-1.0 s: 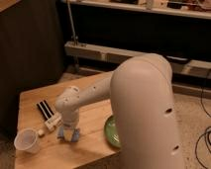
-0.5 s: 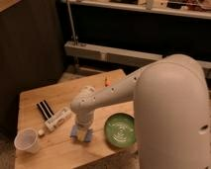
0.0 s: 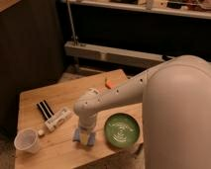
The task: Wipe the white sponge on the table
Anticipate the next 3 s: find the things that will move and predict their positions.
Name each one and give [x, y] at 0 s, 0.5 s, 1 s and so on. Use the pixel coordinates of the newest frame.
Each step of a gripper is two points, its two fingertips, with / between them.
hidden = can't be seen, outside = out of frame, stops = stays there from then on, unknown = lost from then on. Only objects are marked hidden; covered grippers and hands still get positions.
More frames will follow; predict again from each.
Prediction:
blue-grey sponge: [84, 137] [77, 151] [73, 155] [65, 148] [67, 137] [80, 130] [88, 134]
robot's right gripper: [84, 138]/[86, 131] [78, 151]/[80, 143] [73, 156]/[74, 149] [65, 150]/[67, 143] [66, 138]/[68, 131] [81, 129]/[84, 123] [90, 132]/[92, 126]

